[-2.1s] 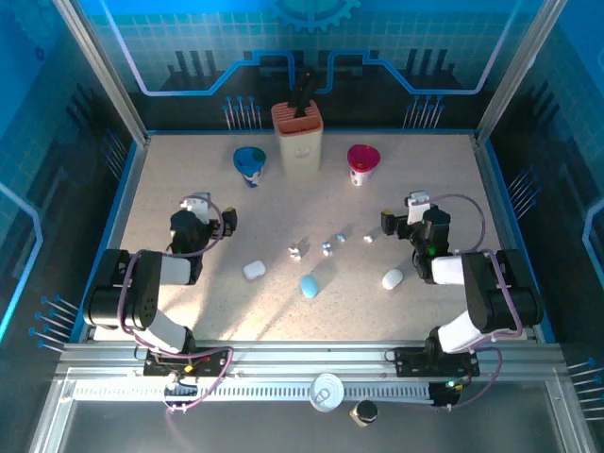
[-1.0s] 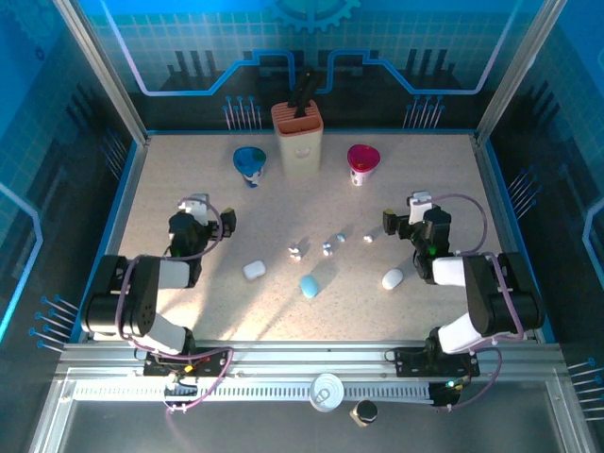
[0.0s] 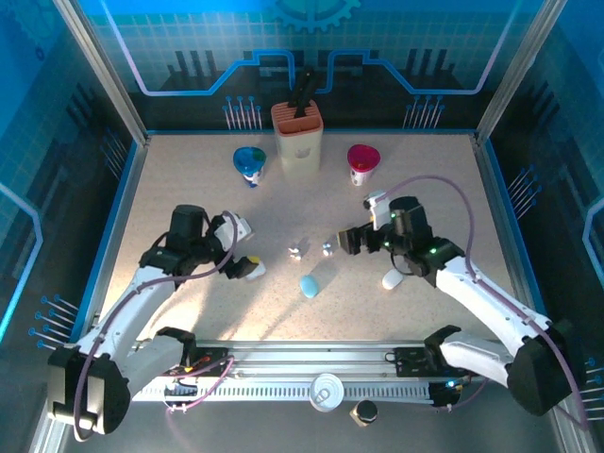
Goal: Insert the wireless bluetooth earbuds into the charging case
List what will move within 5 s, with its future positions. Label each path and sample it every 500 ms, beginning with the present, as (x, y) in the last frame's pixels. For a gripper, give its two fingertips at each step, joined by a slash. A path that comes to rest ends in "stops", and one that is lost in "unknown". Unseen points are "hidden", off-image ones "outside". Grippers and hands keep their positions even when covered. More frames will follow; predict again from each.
white charging case: (254, 270) (254, 270) (254, 270) hidden hidden hidden hidden hidden (328, 220) (332, 210) (329, 210)
robot's left gripper: (240, 229)/(257, 258) (245, 255)/(255, 282) (248, 261)/(255, 278) (250, 262)/(254, 273) (269, 238)/(273, 251) (299, 240)/(299, 255) (305, 238)/(305, 253) (304, 239)/(304, 254) (302, 222)/(315, 260) (318, 218)/(329, 244) (327, 213)/(332, 228)
robot's right gripper: (343, 232)/(371, 220) (319, 256)/(346, 242) (318, 254)/(345, 240) (323, 244)/(353, 233) (325, 244)/(347, 241) (312, 240)/(324, 239) (309, 247)/(315, 247) (311, 245)/(313, 245) (338, 219)/(340, 218) (341, 211)/(340, 207) (340, 211)/(339, 207)

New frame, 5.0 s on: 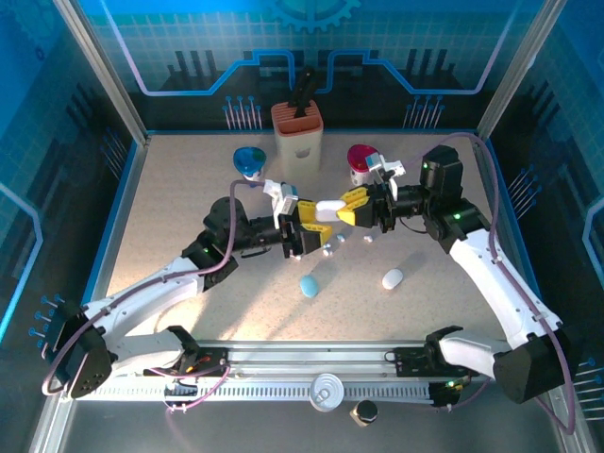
white charging case: (329, 210) (328, 210) (327, 211) (325, 214) (309, 210) (285, 203) (273, 213) (273, 220) (273, 223) (271, 226) (270, 228)
robot's left gripper: (327, 213)/(332, 228) (328, 209)/(332, 224) (329, 213)/(330, 217) (326, 220)/(327, 224) (315, 220)/(317, 224) (284, 210)/(286, 213) (274, 219)/(277, 222) (274, 225)/(276, 228) (274, 230)/(276, 233) (272, 232)/(274, 236) (270, 234)/(273, 237)
robot's right gripper: (340, 211)/(339, 207) (338, 209)/(338, 205) (336, 212)/(336, 206) (335, 192)/(342, 180) (353, 184)/(367, 183) (322, 228)/(337, 230) (298, 244)/(310, 246) (292, 252)/(302, 254) (291, 249)/(300, 251) (292, 248)/(306, 249) (279, 235)/(292, 235)

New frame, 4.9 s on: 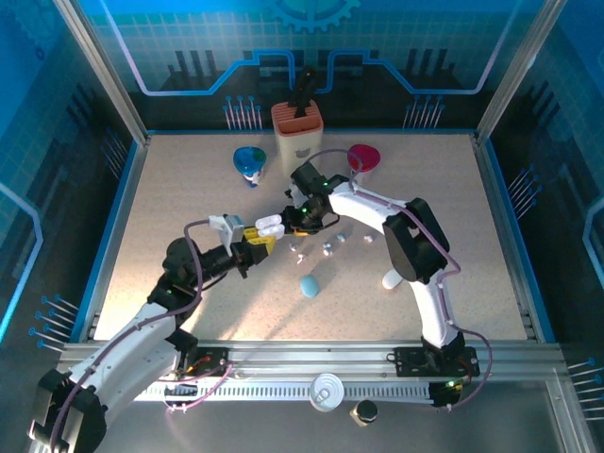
white earbud: (293, 248) (293, 248) (291, 255) (291, 255) (291, 260) (293, 262) (292, 263) (292, 263) (293, 261) (307, 230) (307, 219)
robot's right gripper: (281, 235)/(295, 235) (282, 244)/(295, 244) (280, 247)/(293, 246) (274, 246)/(287, 245) (283, 257)/(294, 255) (289, 263)/(299, 262) (282, 248)/(292, 246) (288, 263)/(295, 261) (291, 261)/(294, 260) (303, 235)/(307, 235) (318, 198)/(321, 197)

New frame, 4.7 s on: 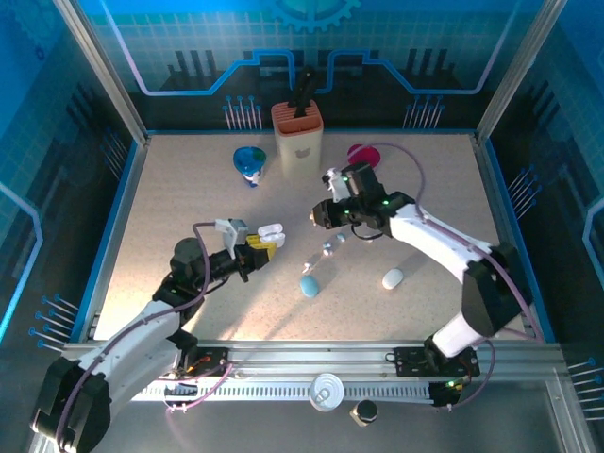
white charging case: (271, 236) (275, 232) (279, 229) (280, 226) (278, 224) (276, 222) (276, 220) (276, 220) (274, 224) stops
white earbud: (312, 218) (303, 219) (293, 220) (286, 221) (284, 221) (282, 222) (282, 220) (283, 221) (281, 225) stops
robot's left gripper: (272, 241)/(274, 244) (279, 235)/(281, 238) (283, 233)/(284, 236) (283, 231)/(285, 234) (282, 230)/(284, 233) (276, 226)/(278, 230) (277, 224)/(279, 227) (276, 224)/(278, 227) (275, 228)/(276, 231) stops
robot's right gripper: (314, 216)/(318, 215) (315, 201)/(317, 199) (295, 220)/(297, 218) (293, 221)/(295, 219) (290, 227)/(296, 218) (304, 212)/(320, 208) (311, 261)/(325, 262) (302, 263)/(313, 265) (306, 268)/(314, 269) (308, 268)/(314, 269) (313, 249)/(318, 249)

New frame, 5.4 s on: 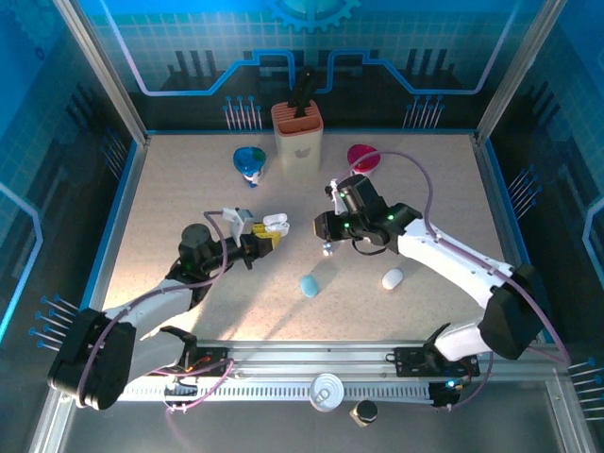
robot's right gripper: (318, 227)/(323, 226) (299, 211)/(305, 210) (281, 217)/(286, 214) (276, 221)/(282, 219) (273, 226)/(282, 222) (275, 221)/(286, 216) (273, 223)/(283, 219) (274, 222)/(279, 220) (276, 221)/(279, 220) stops

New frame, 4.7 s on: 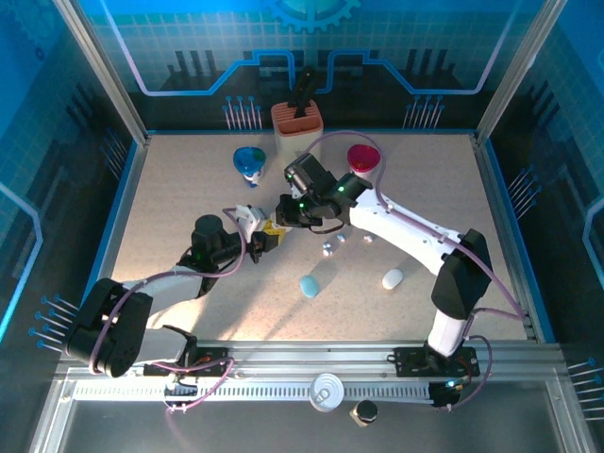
white charging case: (280, 222) (281, 221) (281, 221) (281, 221) (280, 221) (280, 221) (280, 221) (281, 220) (285, 218) (290, 215) (296, 213)
white earbud: hidden hidden hidden hidden hidden hidden hidden (288, 220) (291, 219) (297, 217) (303, 215)
white earbud: hidden hidden hidden hidden hidden hidden hidden (277, 221) (280, 220) (286, 217) (291, 215)
robot's left gripper: (281, 226)/(284, 229) (281, 227)/(284, 230) (282, 226)/(284, 230) (283, 225)/(285, 228) (283, 225)/(285, 228) (281, 225)/(284, 228) (281, 224)/(284, 228) (281, 222)/(284, 226) (288, 227)/(290, 231) (296, 219)/(298, 223) (299, 215)/(300, 219)
robot's right gripper: (280, 221)/(283, 221) (279, 221)/(282, 222) (276, 222)/(284, 223) (278, 216)/(289, 217) (280, 221)/(287, 222) (280, 223)/(283, 223) (278, 223)/(283, 223) (279, 219)/(286, 220) (291, 207)/(299, 209) (312, 199)/(327, 201) (303, 196)/(318, 198)

